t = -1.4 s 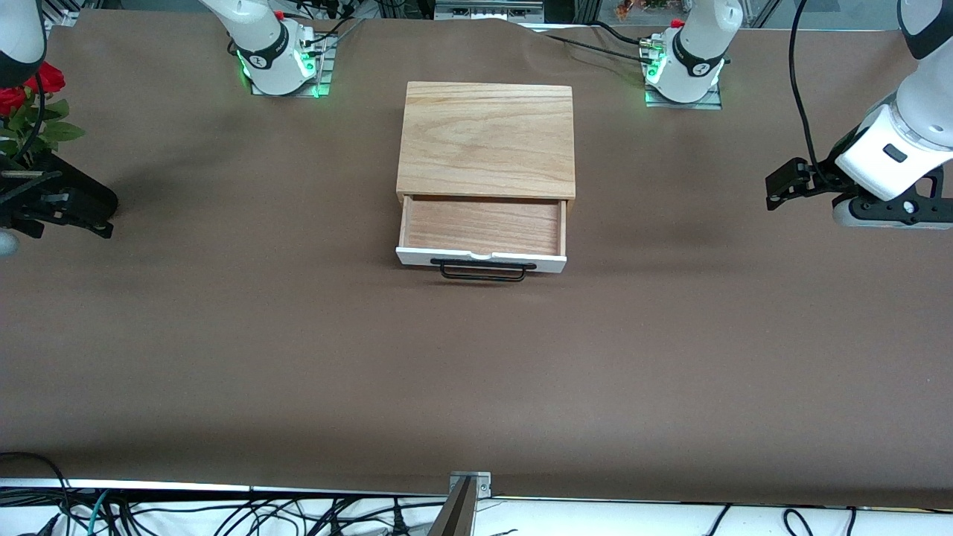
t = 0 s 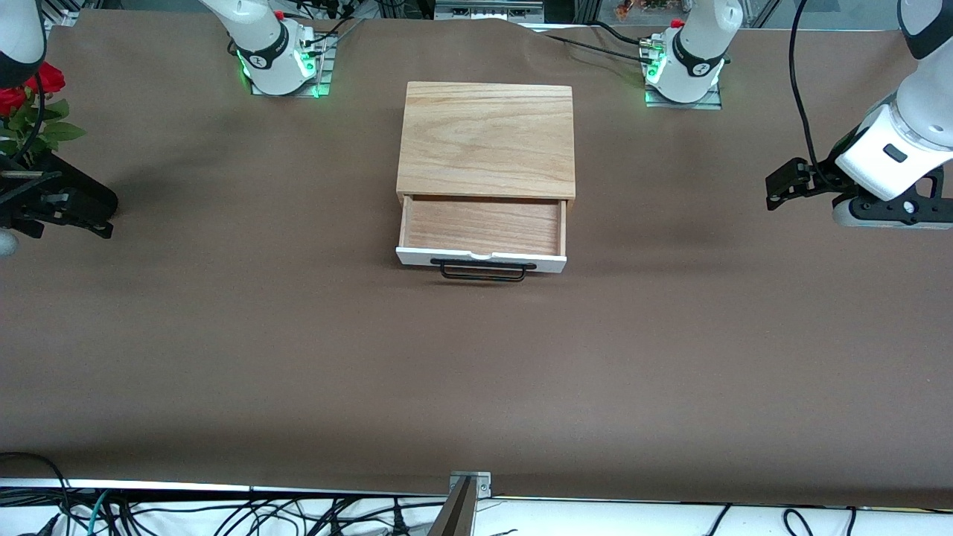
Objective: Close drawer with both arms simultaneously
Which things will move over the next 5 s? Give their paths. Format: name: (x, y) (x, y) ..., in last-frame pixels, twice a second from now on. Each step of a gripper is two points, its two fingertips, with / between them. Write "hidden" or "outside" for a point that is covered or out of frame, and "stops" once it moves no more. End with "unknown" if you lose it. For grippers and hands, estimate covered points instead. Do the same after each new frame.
robot's left gripper: (769, 204)/(830, 206) (769, 204)/(830, 206) (768, 204)/(829, 206) (767, 205)/(827, 207) (684, 223)/(738, 233) (600, 258)/(644, 270) (519, 265)/(560, 278) (507, 270)/(546, 284) (504, 263)/(543, 277) (504, 261)/(543, 275) (506, 247)/(545, 261)
robot's right gripper: (45, 234)/(108, 235) (45, 234)/(108, 235) (45, 234)/(108, 235) (59, 238)/(119, 237) (142, 272)/(192, 267) (280, 308)/(324, 296) (366, 304)/(408, 288) (392, 296)/(431, 280) (415, 281)/(453, 263) (416, 278)/(454, 260) (418, 264)/(455, 246)

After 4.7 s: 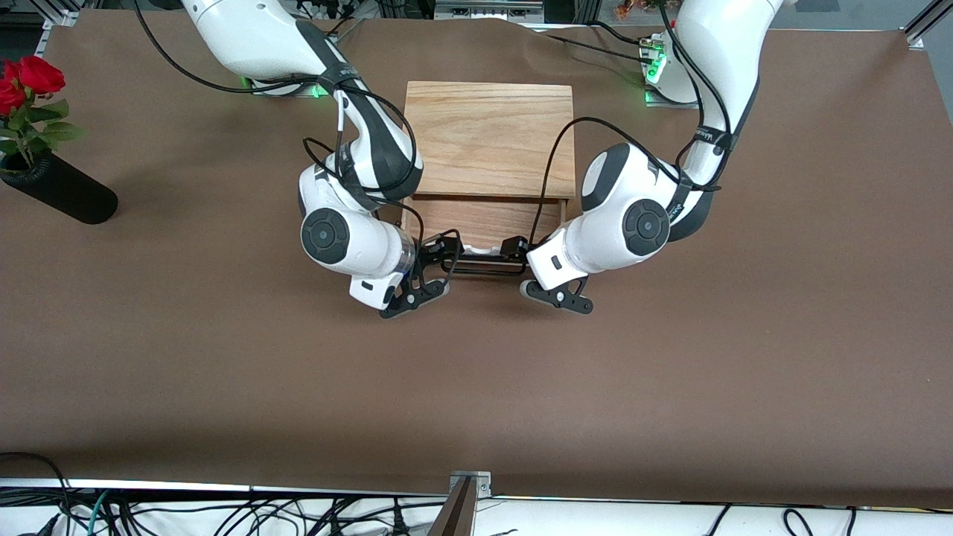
white-front wooden drawer: (482, 223) (483, 207) (484, 188) stops
robot's left gripper: (504, 257)/(543, 271) (508, 243)/(546, 256) (511, 233)/(549, 247) (523, 202)/(561, 216) (523, 201)/(561, 216) (523, 202)/(561, 216) (524, 206)/(563, 221) (562, 250)/(603, 263) (650, 278)/(694, 287) (721, 269)/(775, 276) (783, 222)/(846, 225)
robot's right gripper: (417, 274)/(454, 256) (419, 255)/(456, 237) (422, 228)/(458, 208) (422, 223)/(457, 204) (421, 222)/(456, 202) (421, 222)/(456, 202) (421, 223)/(456, 204) (411, 246)/(447, 227) (334, 295)/(378, 277) (219, 319)/(272, 310) (78, 282)/(142, 282)

